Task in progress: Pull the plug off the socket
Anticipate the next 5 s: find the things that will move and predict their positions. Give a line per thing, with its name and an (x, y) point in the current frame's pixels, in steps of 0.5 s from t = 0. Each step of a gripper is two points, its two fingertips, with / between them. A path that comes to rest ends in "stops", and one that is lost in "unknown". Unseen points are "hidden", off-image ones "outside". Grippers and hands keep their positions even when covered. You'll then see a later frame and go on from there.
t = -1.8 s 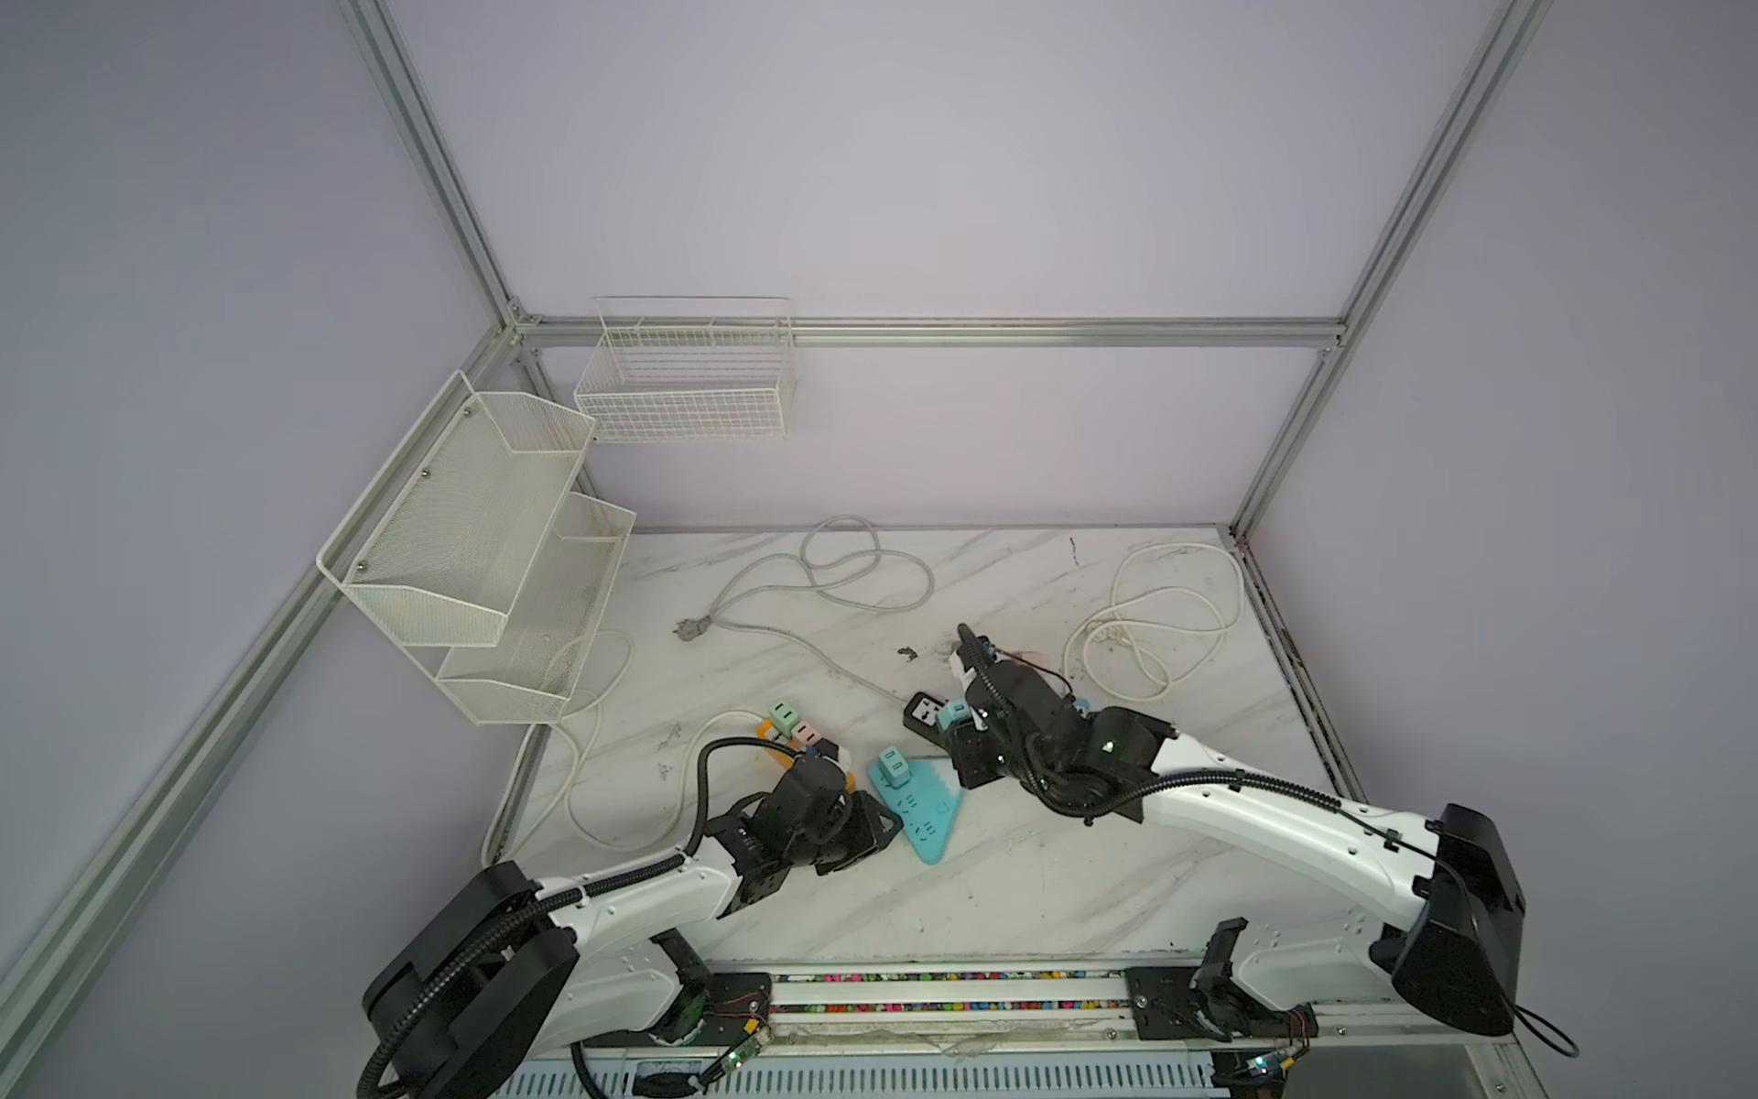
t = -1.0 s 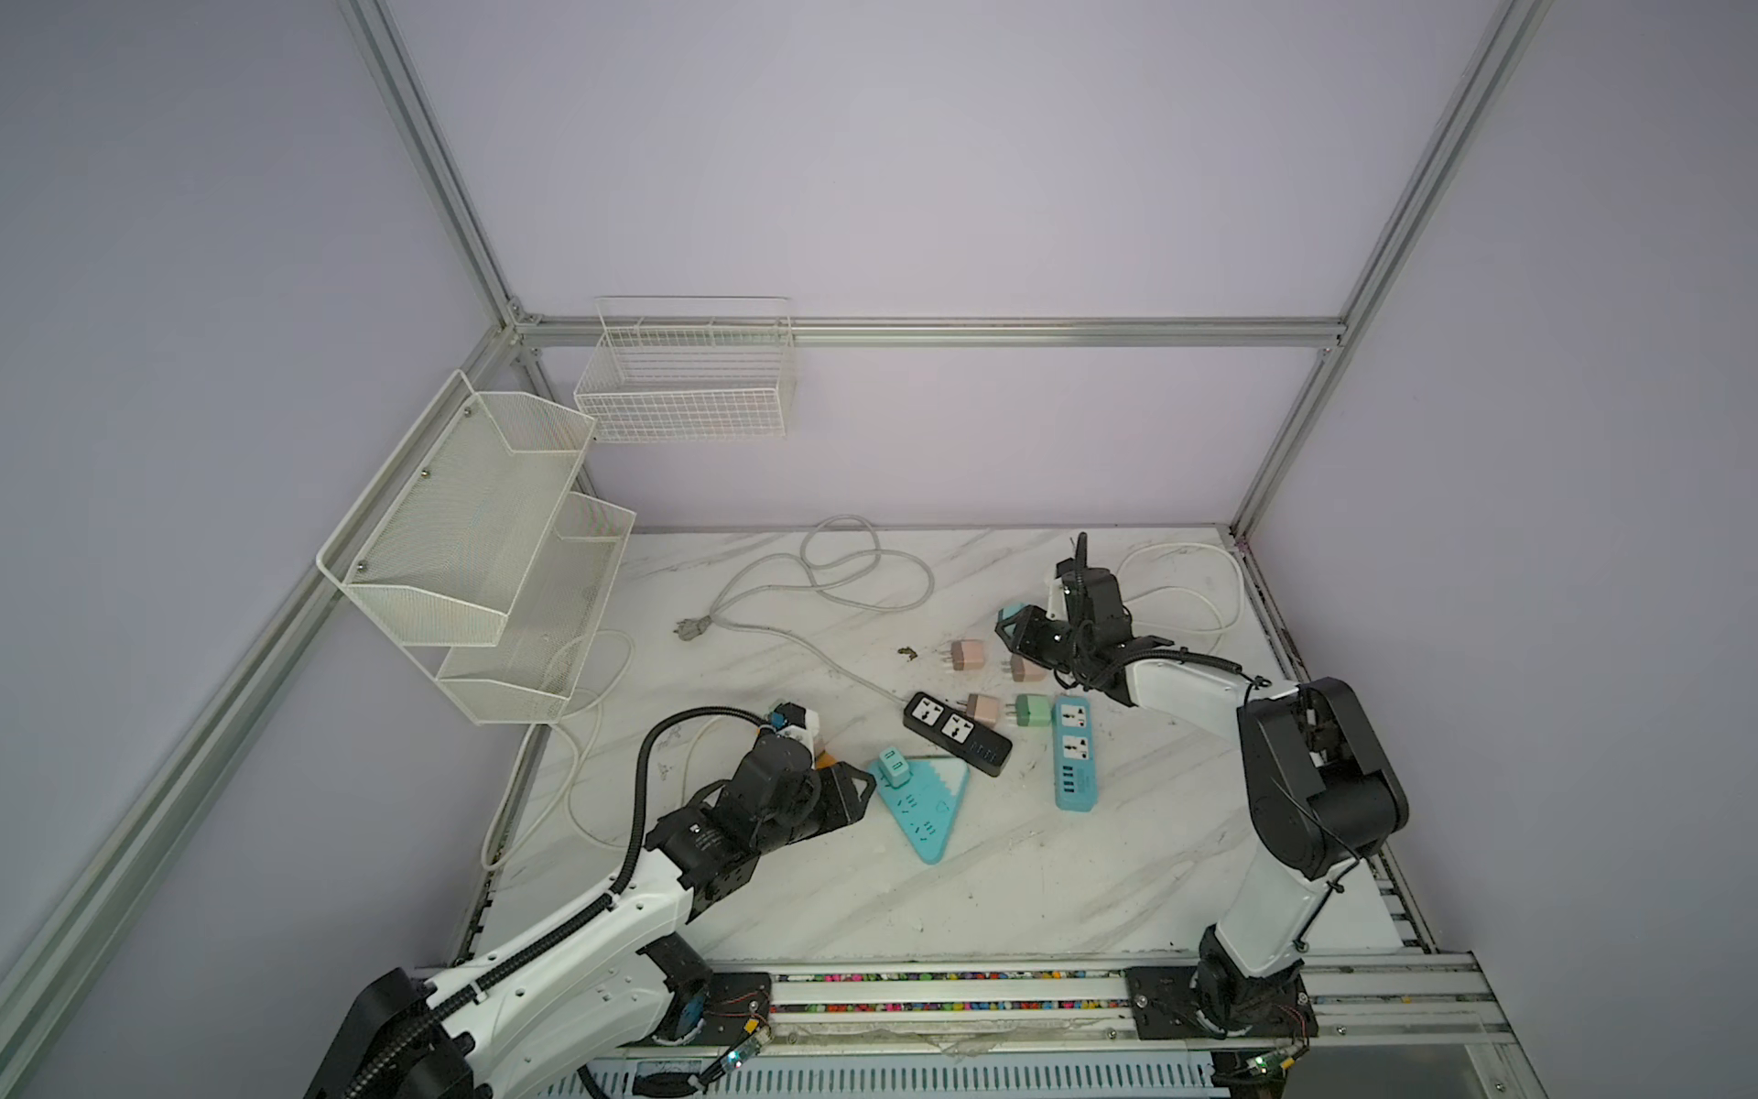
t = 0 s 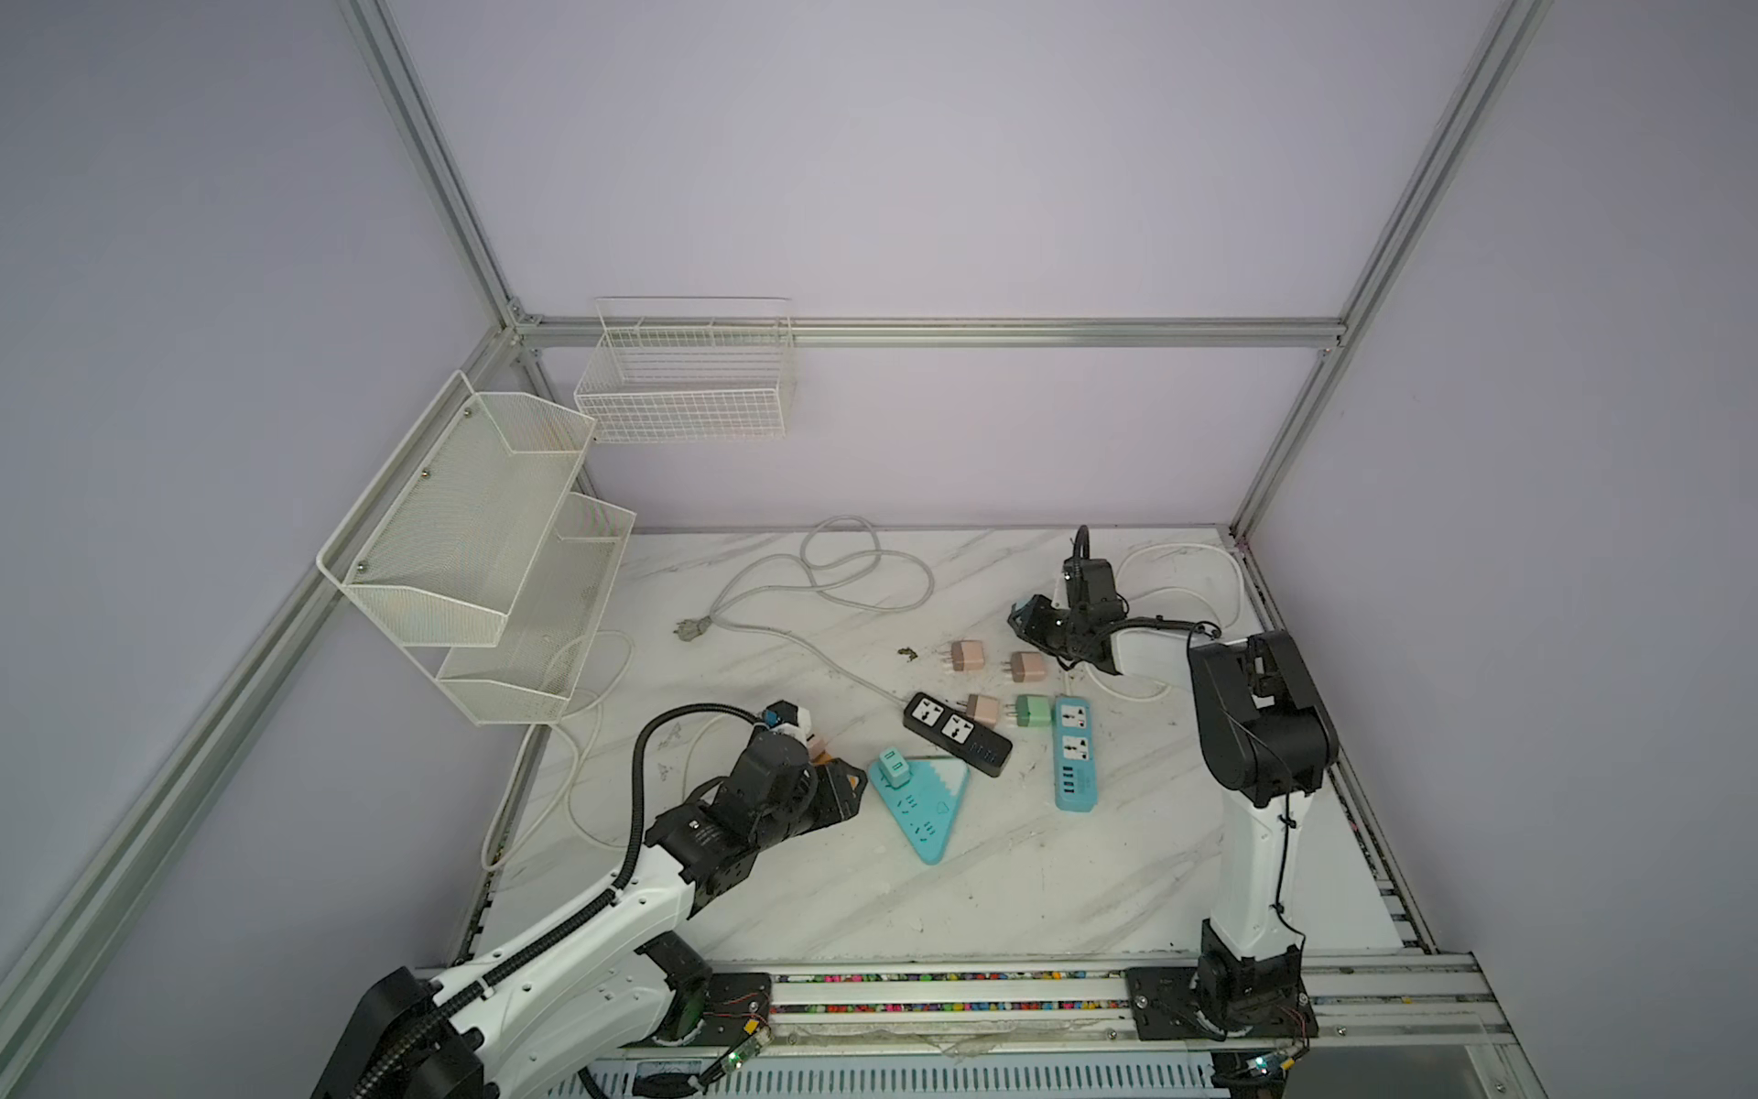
robot's left gripper: (836, 786)/(865, 776) (834, 787)/(864, 776) (833, 786)/(865, 775) (836, 777)/(866, 764) (824, 782)/(855, 767) (827, 794)/(856, 778) (851, 793)/(874, 778) (864, 793)/(882, 780) stops
robot's right gripper: (1011, 618)/(1023, 625) (1013, 624)/(1032, 634) (1017, 625)/(1048, 639) (972, 634)/(1010, 637) (891, 723)/(933, 709) (879, 777)/(920, 757) (888, 788)/(922, 770) (892, 791)/(917, 775) (891, 785)/(912, 771) stops

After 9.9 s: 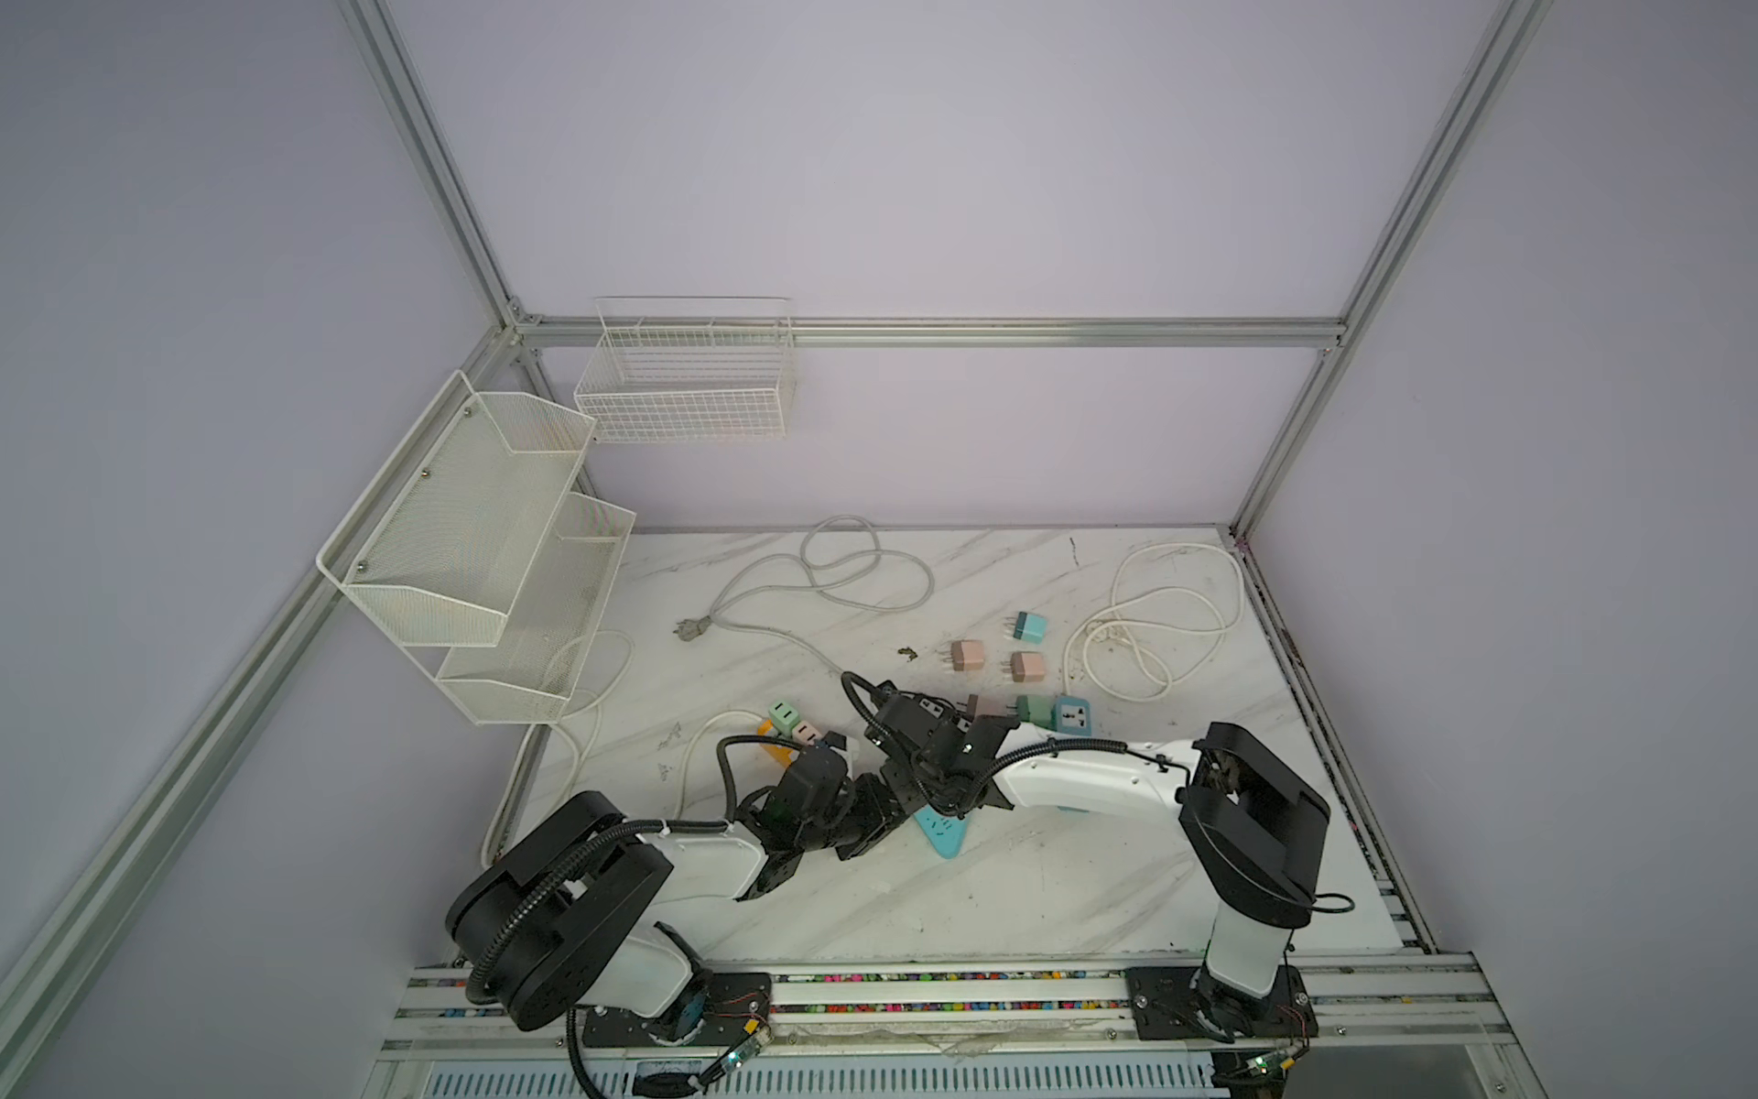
teal plug: hidden hidden hidden hidden (906, 778) (906, 776) (905, 778) (909, 767) (948, 717) (1019, 670) (1027, 657)
teal triangular socket: (937, 797) (941, 801) (946, 815) (940, 827) (930, 824) (926, 822) (927, 820) (928, 817) (934, 822) (953, 830) (972, 824)
robot's left gripper: (908, 812)/(913, 807) (908, 813)/(913, 807) (898, 812)/(906, 805) (881, 805)/(893, 792) (871, 804)/(888, 786) (876, 793)/(886, 783) (879, 792)/(888, 782) (879, 793)/(888, 782) (883, 796)/(892, 786) (906, 800)/(915, 790) (929, 793)/(938, 783)
robot's right gripper: (897, 774)/(913, 763) (902, 775)/(919, 765) (907, 790)/(923, 779) (903, 803)/(917, 792) (894, 792)/(909, 783) (892, 786)/(907, 780) (896, 783)/(911, 776) (901, 775)/(917, 767) (930, 723)/(945, 717) (1012, 672)/(1026, 676) (1022, 654)/(1035, 661)

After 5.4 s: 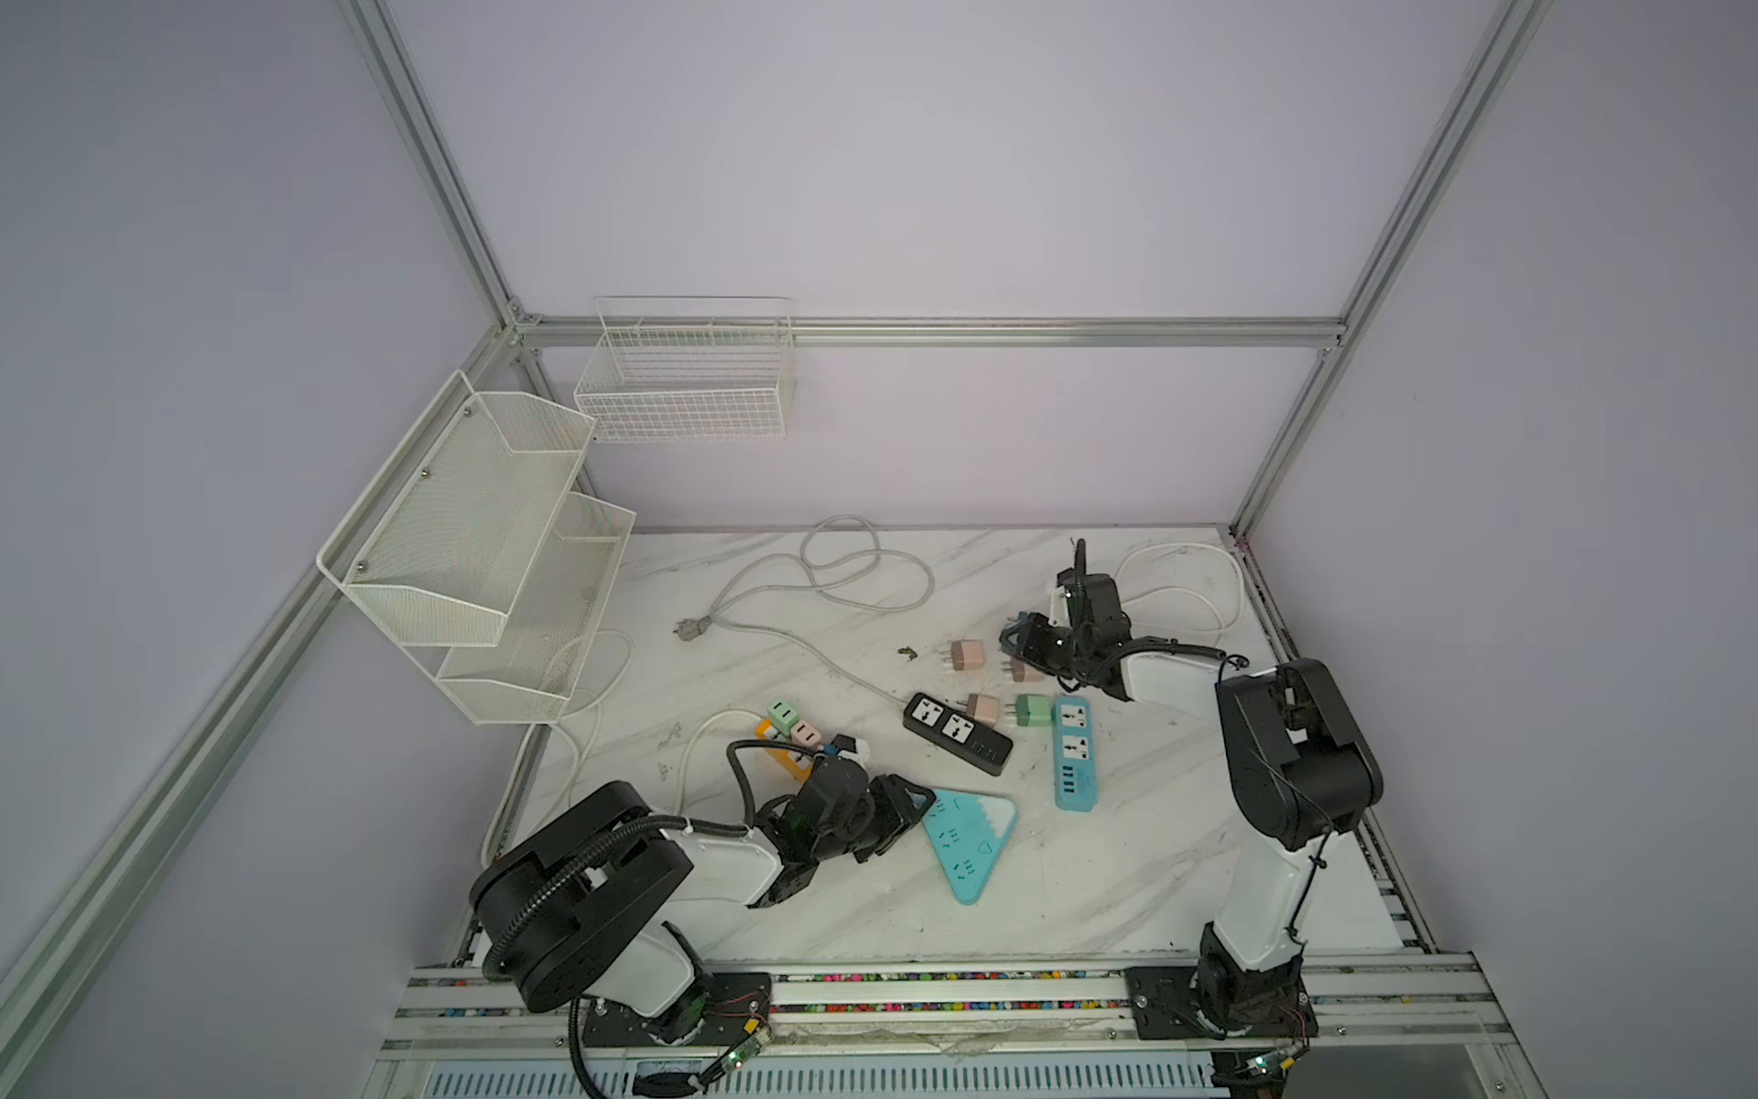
orange power strip: (805, 761) (805, 761) (805, 761) (805, 761) hidden (805, 761) (805, 761) (805, 761) (812, 767) (828, 782) (838, 793)
green plug: (786, 717) (786, 717) (786, 717) (786, 717) hidden (786, 717) (786, 717) (786, 717) (793, 721) (808, 735) (816, 745)
robot's left gripper: (917, 813)/(934, 797) (911, 817)/(935, 796) (899, 814)/(926, 794) (880, 794)/(910, 775) (832, 780)/(868, 765) (780, 791)/(821, 774) (749, 791)/(791, 769) (735, 785)/(776, 759) (730, 789)/(771, 761) (760, 796)/(792, 771) (801, 789)/(825, 768)
robot's right gripper: (1002, 638)/(1014, 644) (982, 628)/(994, 634) (973, 623)/(997, 633) (975, 613)/(1013, 624) (913, 626)/(957, 623) (853, 724)/(896, 701) (801, 768)/(838, 738) (795, 759)/(821, 737) (799, 753)/(813, 740) (829, 773)/(843, 760) (832, 784)/(846, 771)

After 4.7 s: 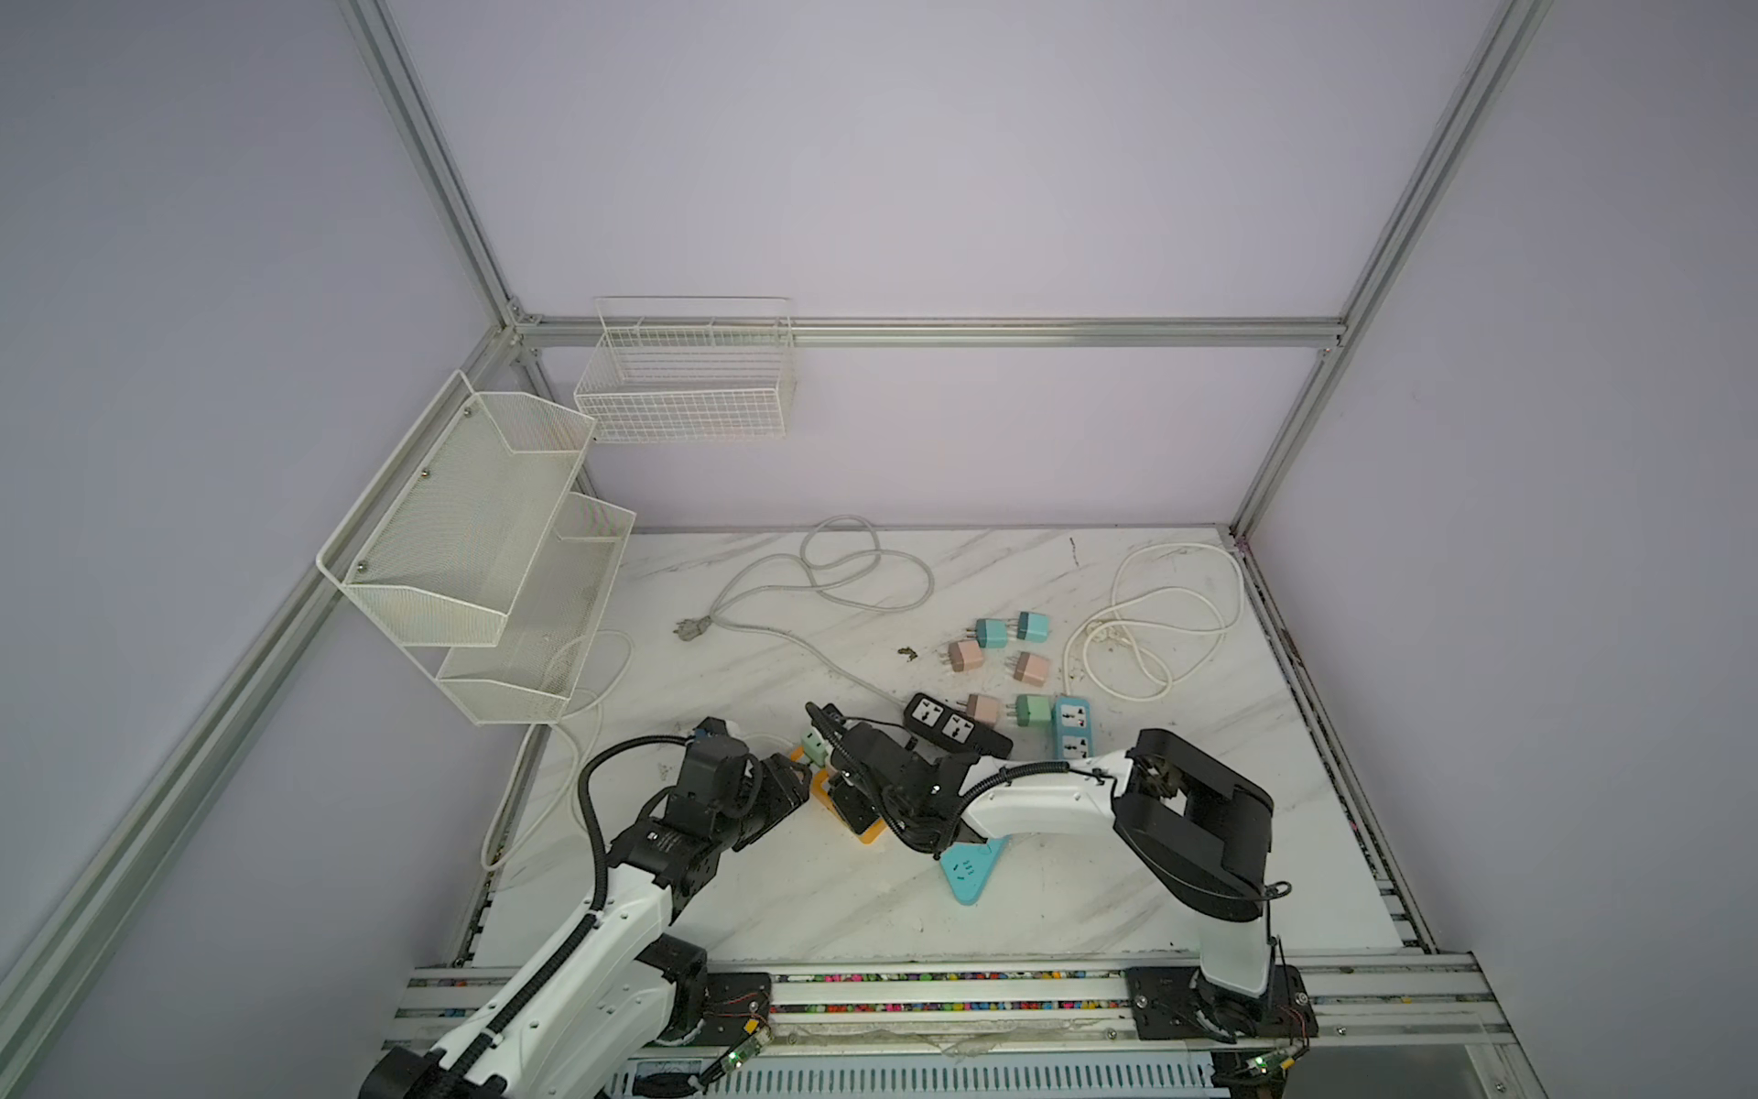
pink plug: hidden hidden hidden hidden hidden hidden (838, 772) (849, 761) (880, 709) (871, 709) (861, 703)
robot's left gripper: (780, 794)/(808, 770) (802, 792)/(824, 773) (806, 802)/(825, 784) (811, 805)/(826, 791) (814, 805)/(826, 795) (813, 805)/(826, 794) (813, 805)/(825, 794) (813, 805)/(826, 794) (803, 820)/(821, 805) (795, 808)/(816, 793) (778, 809)/(805, 790)
robot's right gripper: (832, 784)/(846, 771) (832, 784)/(846, 771) (832, 784)/(846, 771) (831, 784)/(845, 771) (832, 781)/(846, 768) (833, 779)/(848, 766) (835, 777)/(849, 764) (842, 764)/(857, 751) (876, 721)/(892, 715) (865, 724)/(880, 722) (852, 709)/(867, 709)

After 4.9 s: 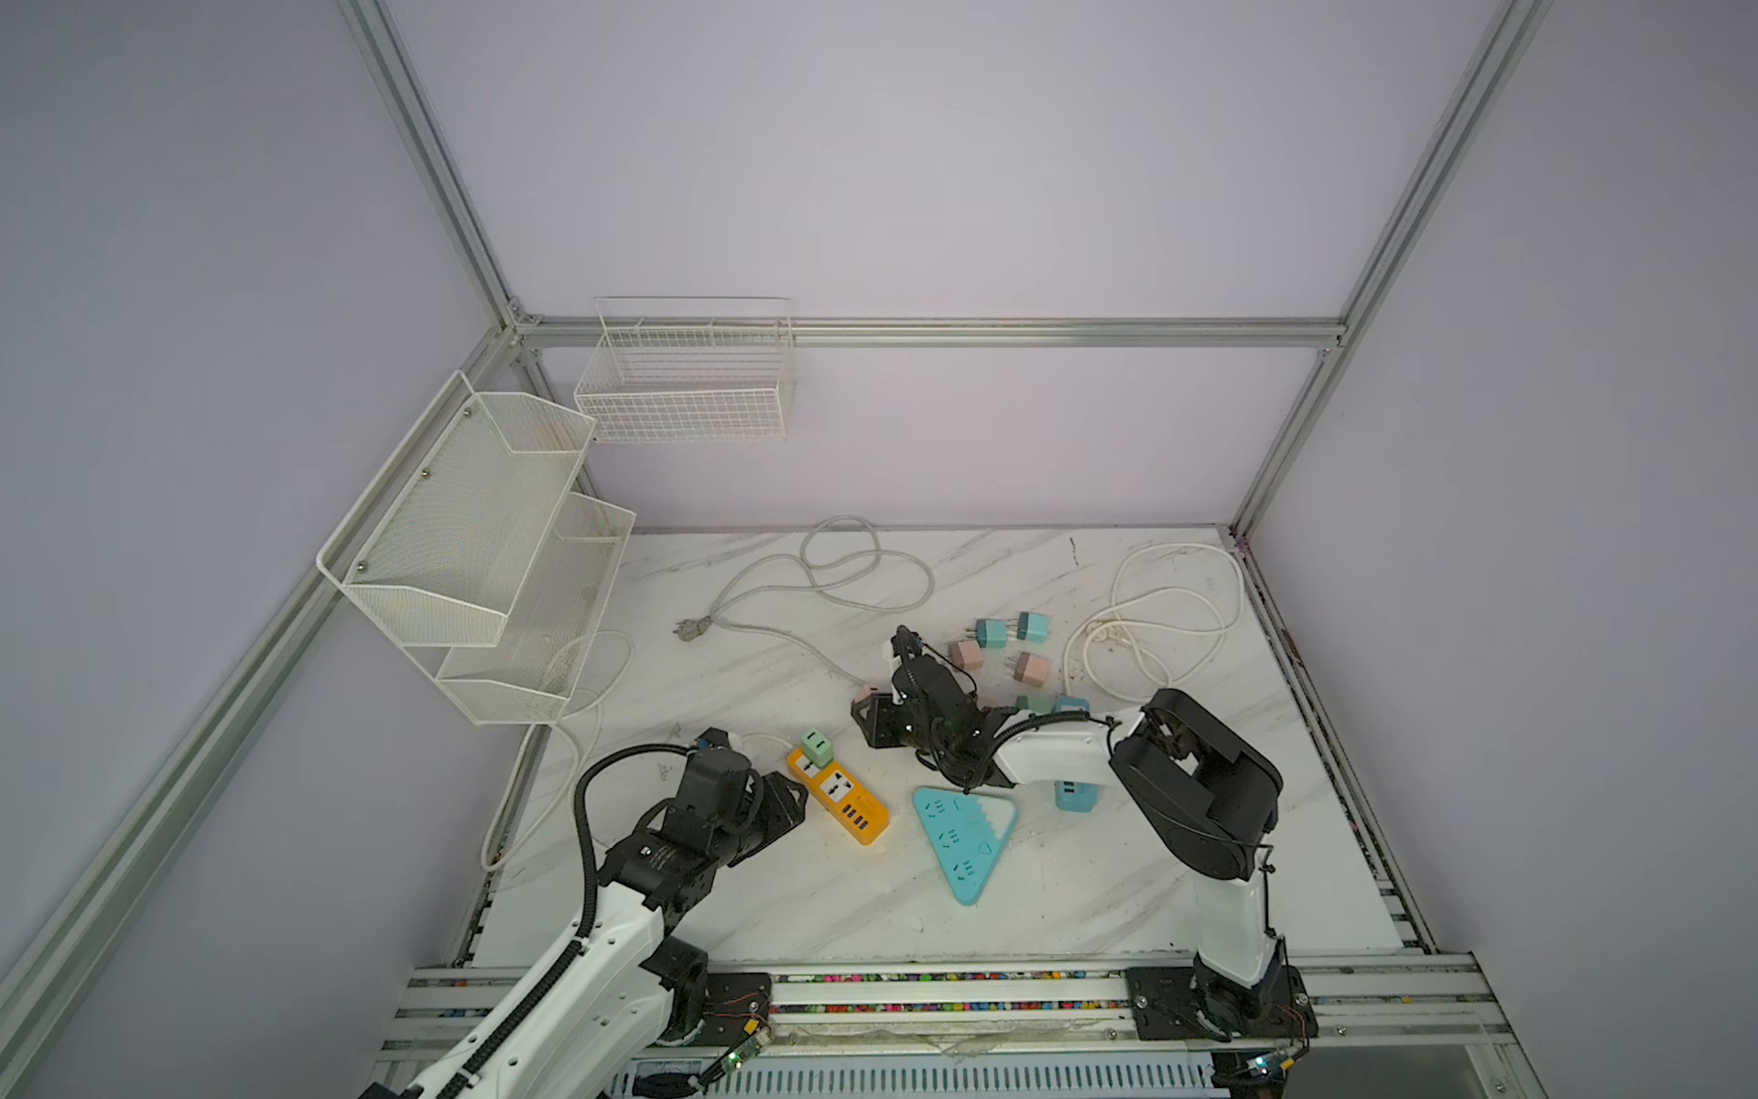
robot's left gripper: (780, 808)/(806, 790) (770, 809)/(800, 789) (767, 811)/(799, 789) (766, 810)/(798, 788) (759, 808)/(792, 784) (751, 802)/(785, 777) (745, 796)/(778, 770) (746, 789)/(779, 763) (758, 783)/(786, 759) (783, 782)/(803, 763) (798, 788)/(815, 771)
robot's right gripper: (854, 710)/(869, 710) (843, 708)/(857, 708) (841, 706)/(856, 706) (845, 694)/(873, 693) (842, 692)/(877, 684) (797, 742)/(834, 719) (797, 755)/(830, 733) (803, 760)/(825, 743) stops

